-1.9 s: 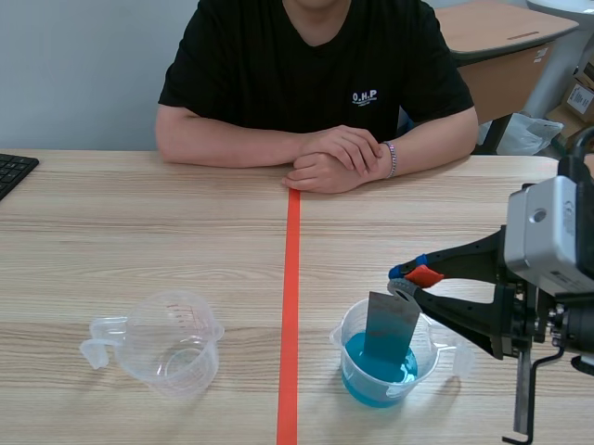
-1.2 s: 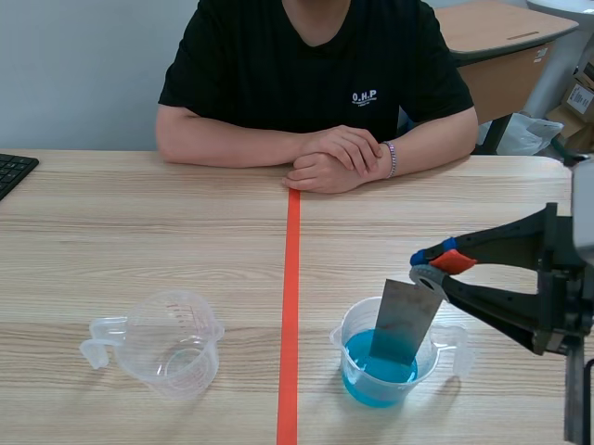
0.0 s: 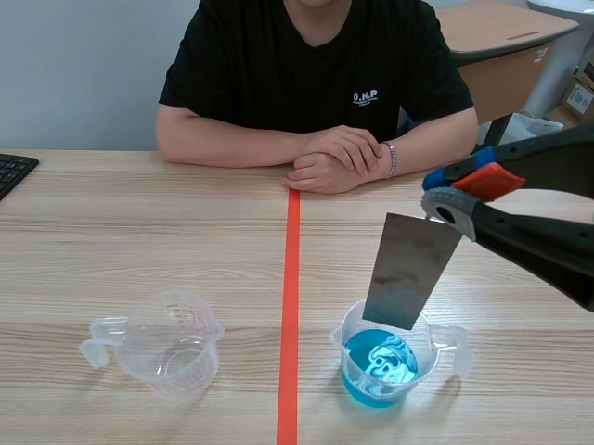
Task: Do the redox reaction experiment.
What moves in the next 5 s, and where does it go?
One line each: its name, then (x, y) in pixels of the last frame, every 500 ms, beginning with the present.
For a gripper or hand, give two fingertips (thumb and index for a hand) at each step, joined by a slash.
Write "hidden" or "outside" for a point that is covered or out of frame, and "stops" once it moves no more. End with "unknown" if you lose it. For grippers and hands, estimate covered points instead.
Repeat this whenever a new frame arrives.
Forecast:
robot's left gripper: outside outside outside outside (97, 372)/(97, 372) (204, 336)/(204, 336) (296, 314)/(296, 314) (331, 307)/(331, 307) (336, 301)/(336, 301) stops
robot's right gripper: (436, 196)/(437, 191) (434, 187)/(435, 182) stops

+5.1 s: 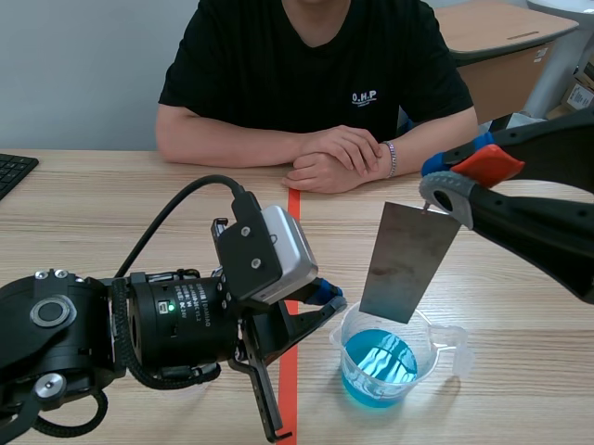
metal plate with red tab: (419, 249) (419, 249) (419, 249) (420, 237) (379, 207) (320, 184) (227, 187) (148, 219) (126, 250) (141, 266) (158, 282)
robot's left gripper: (336, 299)/(336, 299) (303, 316)/(303, 316) (173, 354)/(173, 354) outside outside outside outside outside outside outside outside
robot's right gripper: (435, 182)/(436, 178) (435, 182)/(436, 178) (435, 182)/(436, 178) (435, 167)/(436, 162) (405, 133)/(406, 129) (310, 95)/(311, 91) (202, 104)/(203, 100) (78, 134)/(80, 130) (65, 178)/(66, 174) (100, 203)/(102, 200) (120, 229)/(121, 226)

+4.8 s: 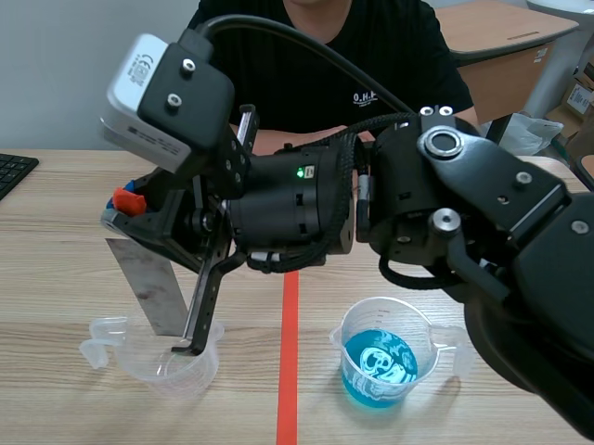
metal plate with red tab: (149, 274) (166, 294) (160, 319) (146, 361) (141, 377) (141, 378) (141, 378) (141, 378) (149, 364) (168, 340) (171, 362)
robot's left gripper: outside outside outside outside outside outside outside outside (70, 316)/(115, 402) (95, 202)/(154, 271) (120, 191)/(182, 256)
robot's right gripper: (110, 217)/(112, 214) (132, 249)/(133, 247) (115, 289)/(141, 223) (47, 346)/(104, 224) outside/(80, 218) (271, 229)/(341, 132) (399, 235)/(477, 150) (448, 232)/(543, 152) (441, 221)/(538, 138) stops

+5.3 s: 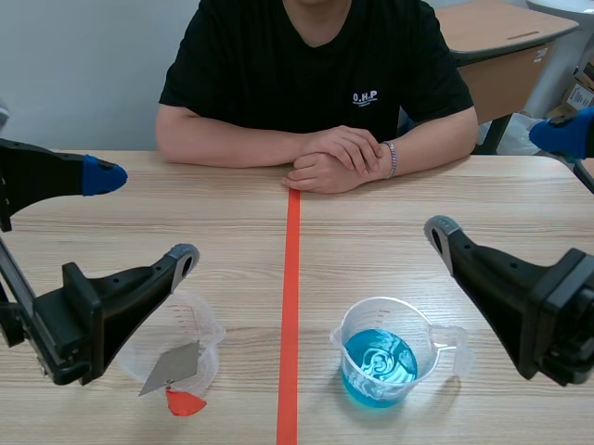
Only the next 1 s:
hand on the left: (363, 139)/(381, 155) (261, 142)/(271, 152) (19, 153)/(2, 158)

